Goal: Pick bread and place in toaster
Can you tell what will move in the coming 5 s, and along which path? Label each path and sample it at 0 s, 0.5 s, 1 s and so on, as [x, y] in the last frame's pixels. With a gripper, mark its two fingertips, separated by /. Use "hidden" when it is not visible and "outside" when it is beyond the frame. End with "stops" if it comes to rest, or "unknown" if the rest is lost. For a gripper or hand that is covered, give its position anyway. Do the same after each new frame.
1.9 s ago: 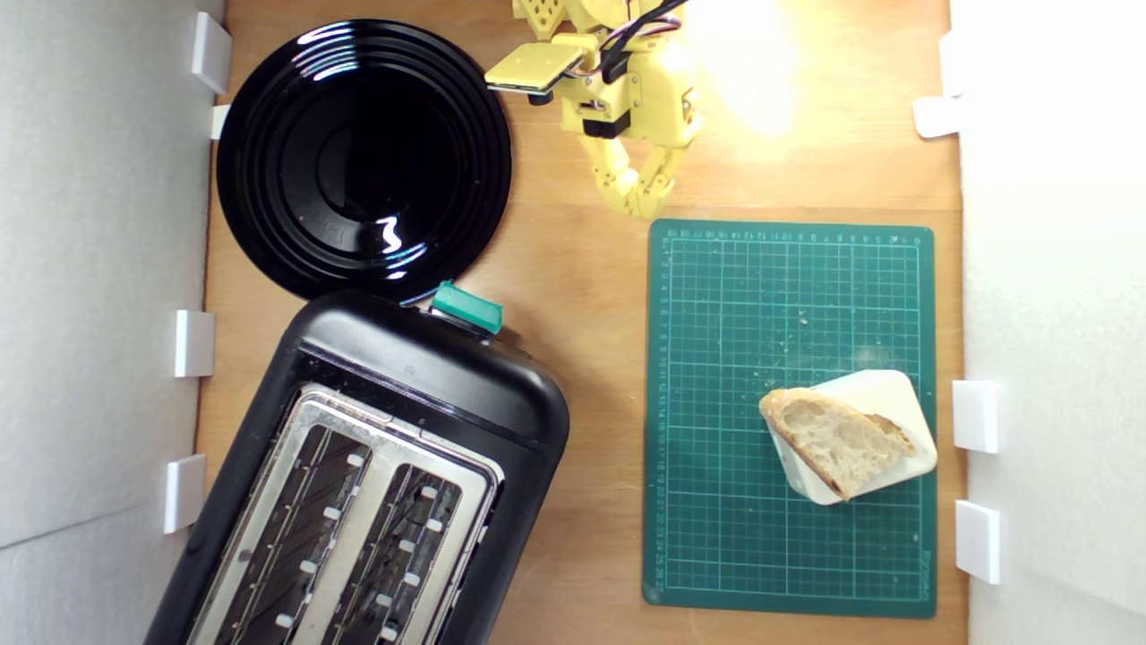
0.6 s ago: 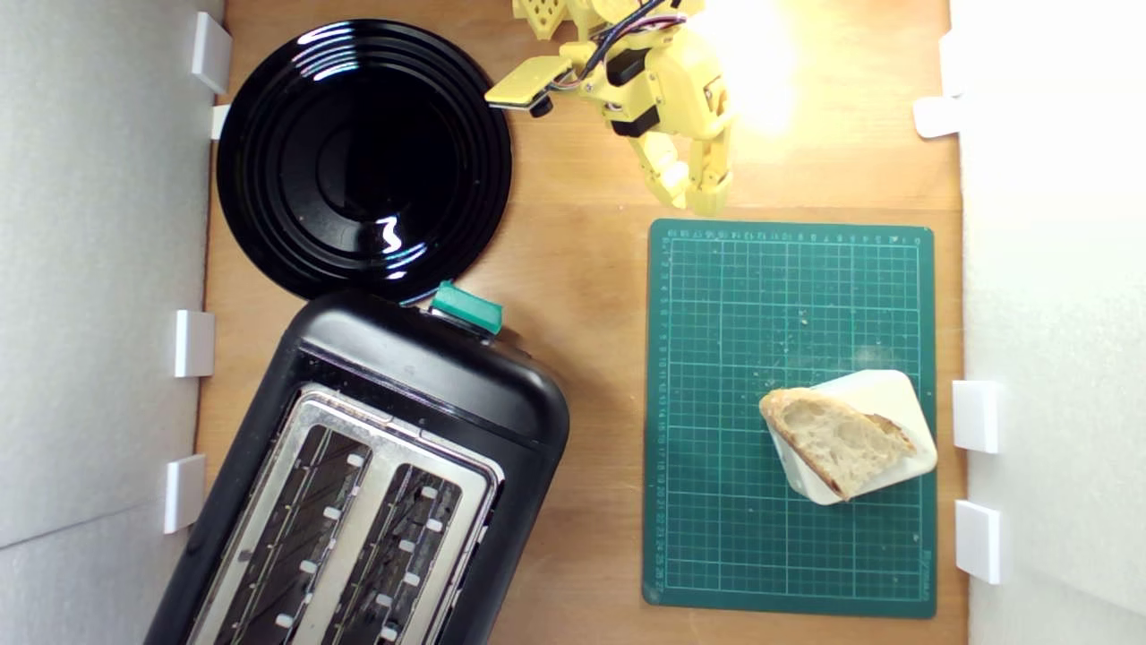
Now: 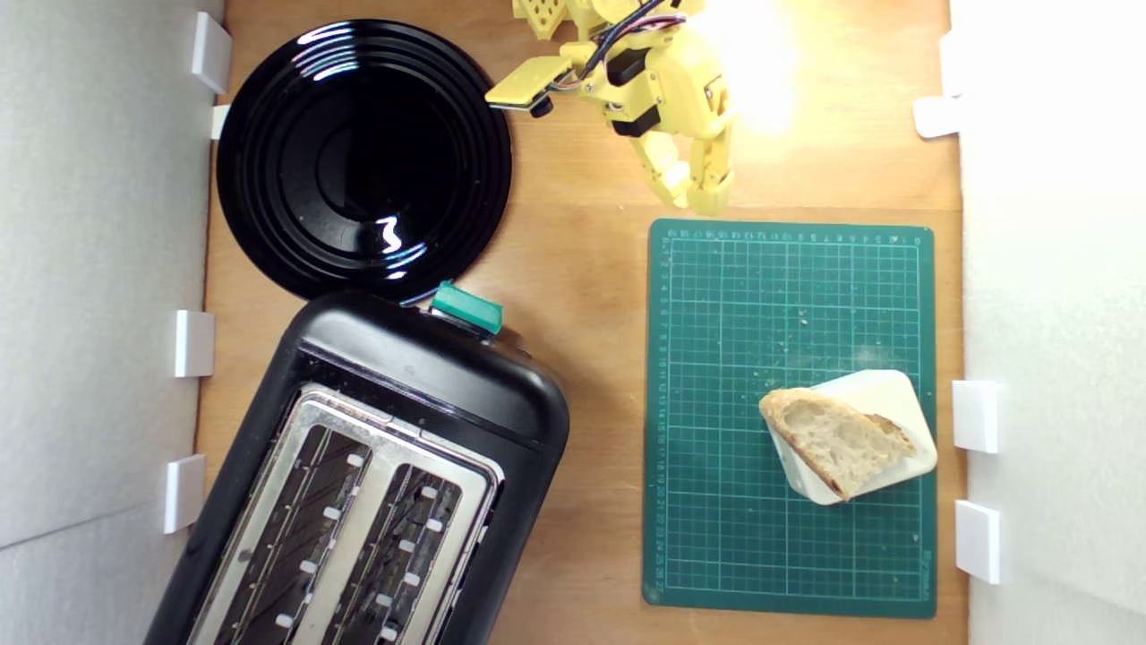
yellow gripper: [682, 206]/[702, 213] [682, 206]/[702, 213] [672, 215]/[689, 223] [663, 245]/[680, 254] [674, 276]/[692, 286] [704, 286]/[724, 295] [717, 305]/[739, 314] [725, 338]/[748, 349] [723, 349]/[761, 366] [726, 354]/[782, 382] [752, 371]/[813, 400]

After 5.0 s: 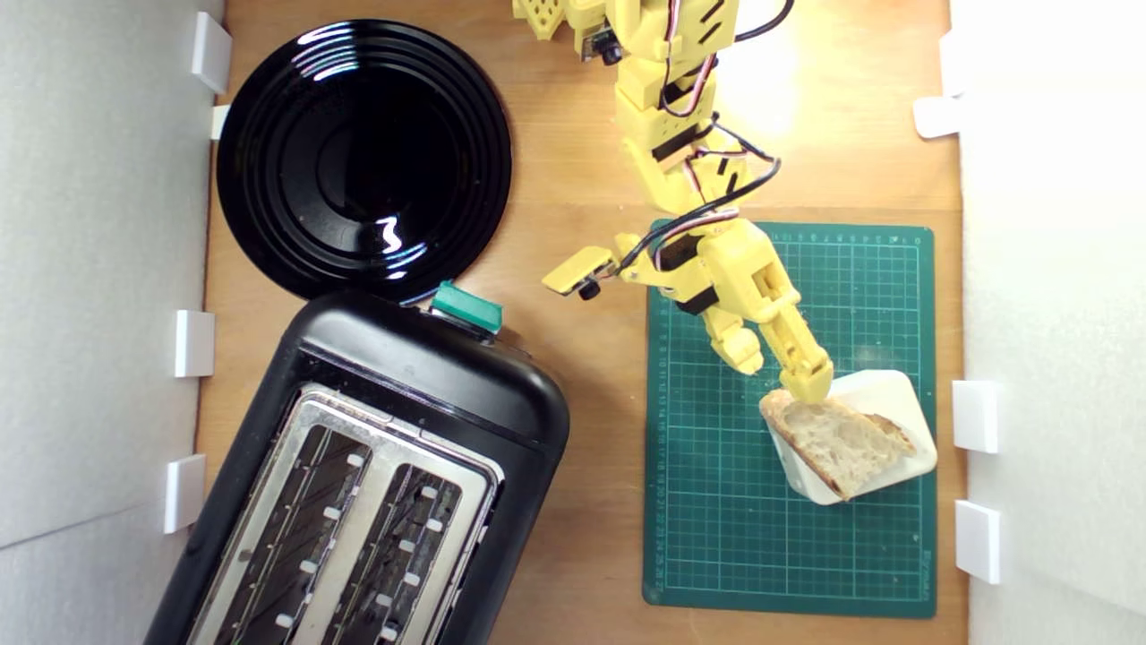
slice of bread: [840, 441] [840, 441] [840, 441] [840, 441] [842, 443] [845, 446] [851, 445] [859, 441] [860, 445] [866, 467] [861, 457]
yellow gripper: [752, 371]/[813, 400] [763, 382]/[824, 412] [768, 392]/[831, 423] [775, 400]/[843, 432] [779, 401]/[833, 426] [786, 407]/[825, 423] [791, 410]/[826, 425] [795, 414]/[827, 428] [795, 417]/[828, 432] [797, 433]/[835, 447] [780, 401]/[837, 415]

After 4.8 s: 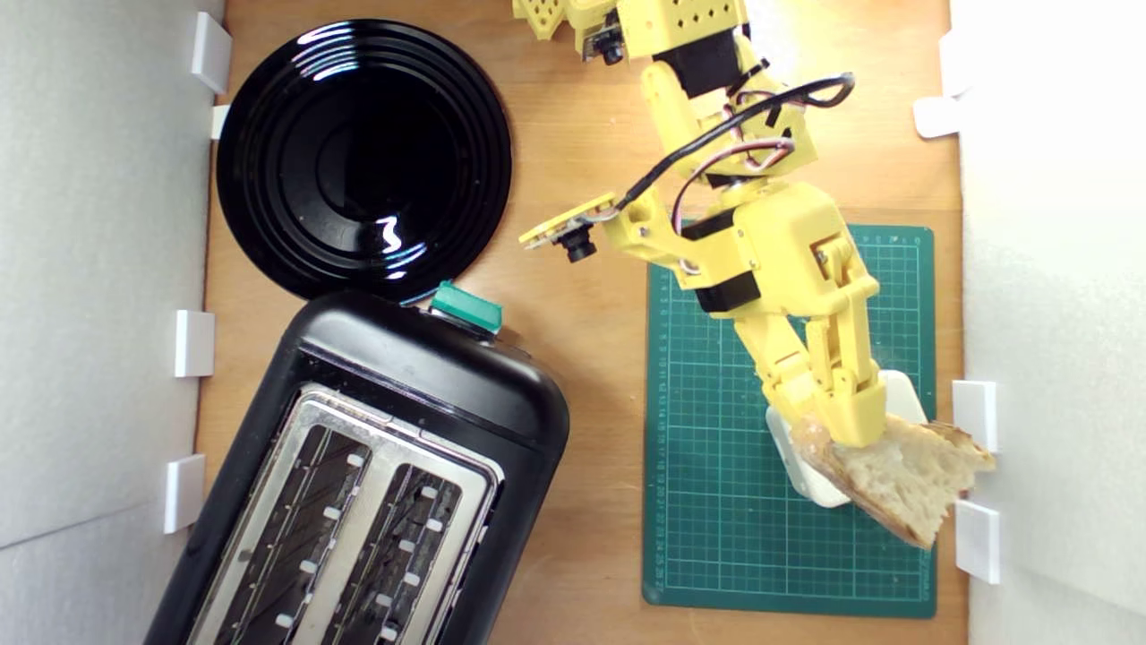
slice of bread: [895, 473] [811, 433] [726, 392] [584, 347] [395, 343] [290, 385] [282, 425] [267, 444] [261, 461] [282, 474] [298, 483]
yellow gripper: [815, 426]/[859, 443] [727, 363]/[804, 373] [640, 299]/[748, 304] [508, 237]/[630, 248] [344, 240]/[441, 267] [252, 299]/[323, 331] [248, 357]/[308, 393] [232, 378]/[291, 415] [226, 399]/[282, 437] [250, 424]/[303, 462] [267, 444]/[318, 479]

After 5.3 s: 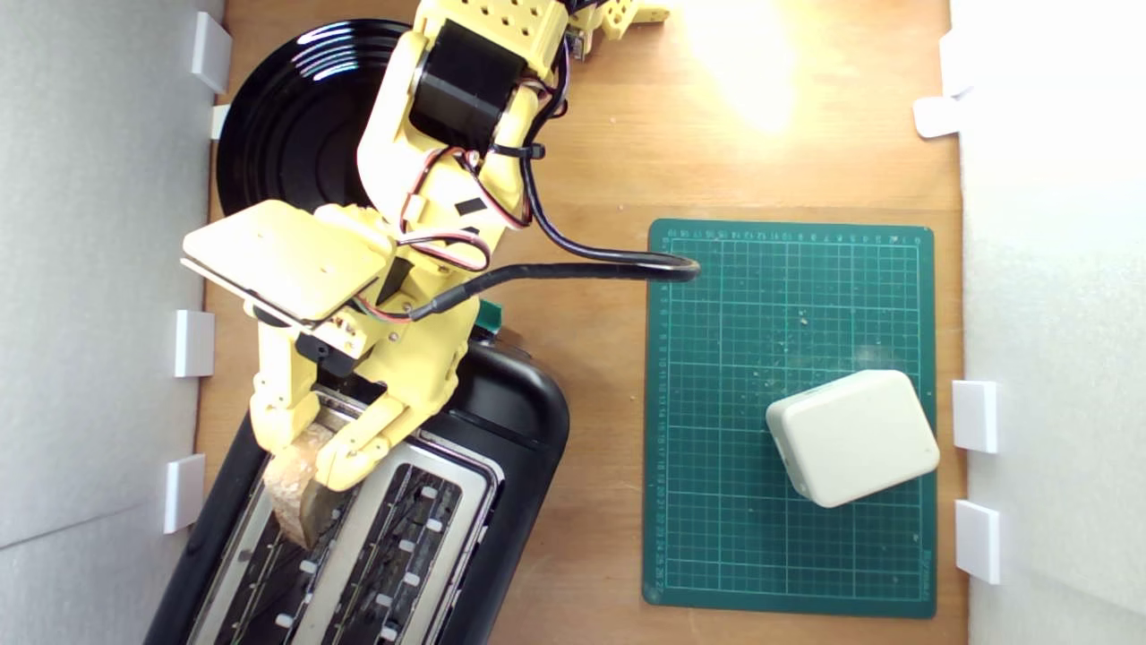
slice of bread: [308, 487] [304, 507] [294, 525] [299, 564] stops
yellow gripper: [276, 451]/[328, 486] [271, 471]/[325, 506] [247, 469]/[330, 521] [260, 471]/[366, 530] [294, 385]/[433, 430] [497, 281]/[579, 276] [612, 219]/[634, 219] [617, 230]/[637, 233] [621, 242]/[639, 247] stops

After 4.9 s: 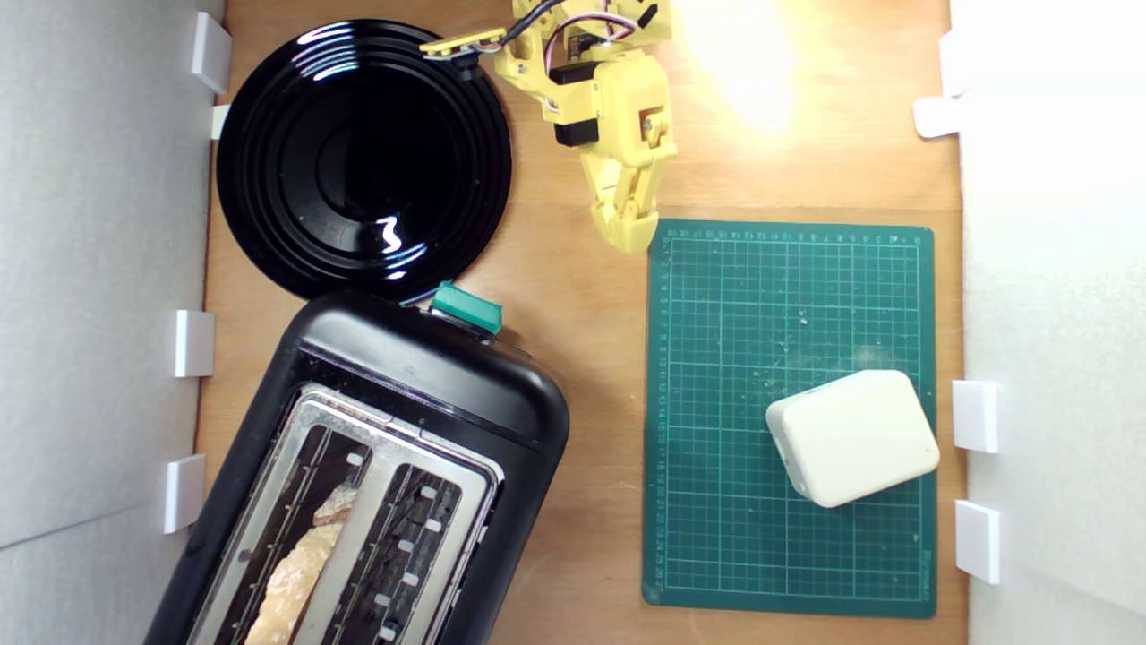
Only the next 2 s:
yellow gripper: [612, 244]/[632, 251] [616, 220]/[634, 228] stops

